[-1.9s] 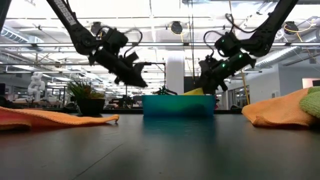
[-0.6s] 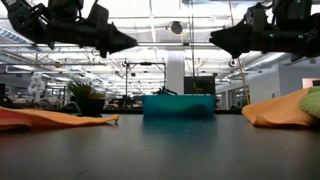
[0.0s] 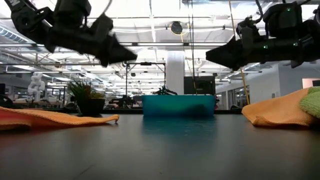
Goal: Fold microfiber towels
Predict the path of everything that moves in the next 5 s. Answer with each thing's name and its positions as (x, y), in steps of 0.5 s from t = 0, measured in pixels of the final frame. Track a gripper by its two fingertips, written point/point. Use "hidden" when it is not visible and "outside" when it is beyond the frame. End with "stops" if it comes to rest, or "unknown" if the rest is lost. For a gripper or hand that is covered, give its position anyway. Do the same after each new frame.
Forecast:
orange microfiber towel: (35, 119) (35, 119) (35, 119) (41, 118) (48, 117) (53, 116) (53, 116) (60, 116) (78, 115) (94, 113) (93, 114)
left gripper: (137, 58)/(136, 56) (91, 115)/(96, 114) (85, 114)/(91, 112) (111, 106)/(114, 105) (137, 99)/(137, 98) (159, 93)/(157, 92) (139, 113)/(141, 111) (145, 119)/(148, 118) (159, 103)/(161, 101) (170, 87)/(171, 85) (168, 90)/(169, 88)
right gripper: (206, 58)/(206, 53) (200, 67)/(199, 62) (197, 66)/(197, 61) (194, 65)/(195, 59) (191, 63)/(193, 57) (189, 63)/(191, 57) (190, 64)/(191, 58) (190, 64)/(191, 58) (186, 76)/(186, 69) (181, 89)/(179, 82) (175, 92)/(174, 88)

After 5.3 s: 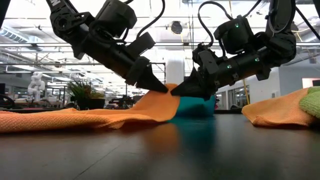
orange microfiber towel: (93, 114) (92, 115) (92, 114) (93, 114) (94, 113) (94, 112) (102, 99) (109, 86) (119, 72) (137, 56) (143, 53)
left gripper: (166, 92)/(168, 90) (122, 107)/(123, 105) (100, 106)/(103, 104) (86, 107)/(91, 105) (85, 111)/(92, 109) (90, 112)/(94, 111) (96, 78)/(98, 76) (101, 43)/(103, 41) (106, 15)/(106, 13) outside outside
right gripper: (171, 93)/(171, 91) (171, 94)/(172, 92) (171, 91)/(172, 89) (171, 89)/(172, 87) (171, 85)/(173, 84) (171, 84)/(173, 82) (175, 60)/(176, 58) (179, 36)/(180, 34) (182, 17)/(183, 14) outside outside

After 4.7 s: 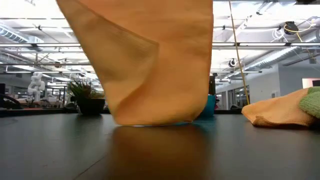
orange microfiber towel: (145, 50) (142, 55) (119, 63) (128, 73) (133, 78) (133, 53) (147, 70) (135, 95) (131, 104) (129, 103) (128, 106)
left gripper: outside outside outside (80, 24)/(81, 22) (89, 33)/(90, 31) outside outside (83, 73)/(85, 71) (80, 73)/(81, 70) (74, 70)/(75, 67) (83, 74)/(84, 71)
right gripper: outside outside outside (188, 26)/(189, 24) (183, 21)/(185, 19) outside outside (183, 53)/(184, 51) (185, 62)/(186, 60) (197, 67)/(197, 65) (203, 71)/(203, 69)

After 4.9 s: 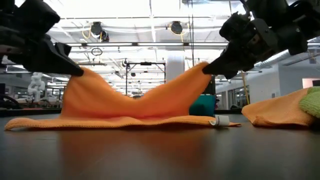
orange microfiber towel: (127, 107) (132, 103) (137, 102) (141, 109) (141, 114) (118, 115) (109, 113) (114, 120) stops
left gripper: (82, 75)/(83, 71) (85, 71)/(87, 68) (85, 74)/(87, 71) (74, 100)/(76, 97) (62, 106)/(65, 102) (47, 92)/(52, 86) (58, 63)/(65, 55) (79, 77)/(85, 72) (91, 101)/(95, 99) (78, 98)/(83, 95) (87, 91)/(91, 88)
right gripper: (203, 72)/(203, 69) (201, 67)/(201, 65) (202, 65)/(202, 63) (218, 74)/(218, 71) (231, 89)/(226, 81) (223, 91)/(214, 77) (193, 86)/(192, 81) (170, 100)/(169, 96) (154, 110)/(153, 107) (152, 111)/(151, 109) (152, 111)/(151, 109)

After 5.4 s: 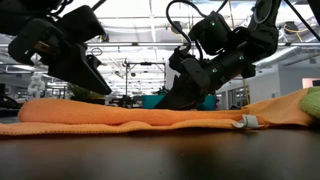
orange microfiber towel: (113, 119) (113, 120) (114, 120) (114, 120) (114, 120) (112, 120) (110, 119) (103, 115) (87, 106) (85, 108) (85, 110)
left gripper: (107, 94)/(111, 91) (96, 114)/(105, 111) (91, 87)/(98, 83) (74, 88)/(80, 85) (55, 99)/(65, 101) (42, 105)/(53, 105) (31, 108)/(41, 106) (26, 99)/(34, 94) (23, 63)/(31, 59) (29, 69)/(36, 65) (31, 75)/(39, 70)
right gripper: (152, 111)/(151, 109) (158, 113)/(158, 111) (158, 113)/(158, 111) (156, 100)/(154, 95) (155, 96)/(153, 90) (155, 96)/(154, 90) (155, 96)/(154, 90) (155, 96)/(154, 90) (155, 96)/(153, 90) (169, 96)/(167, 92) (200, 99)/(192, 96)

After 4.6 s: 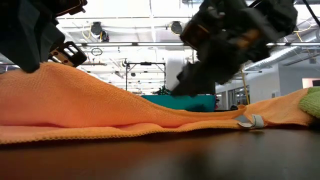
orange microfiber towel: (85, 109) (85, 110) (86, 111) (86, 111) (86, 112) (89, 114) (97, 118) (92, 117) (84, 110) (86, 125) (108, 122)
left gripper: (30, 73)/(38, 68) (32, 75)/(39, 71) (33, 78)/(40, 74) (33, 79)/(41, 75) (33, 80)/(41, 76) (33, 90)/(40, 86) (45, 108)/(51, 105) (34, 95)/(40, 92) (17, 69)/(24, 65) outside (38, 112)/(50, 109)
right gripper: (173, 96)/(170, 93) (206, 99)/(197, 96) (240, 103)/(224, 100) (250, 106)/(234, 103) (246, 111)/(231, 107) (234, 112)/(227, 108) (209, 98)/(207, 95) (208, 95)/(205, 92) (210, 95)/(208, 91) (218, 111)/(216, 107) (218, 115)/(215, 110)

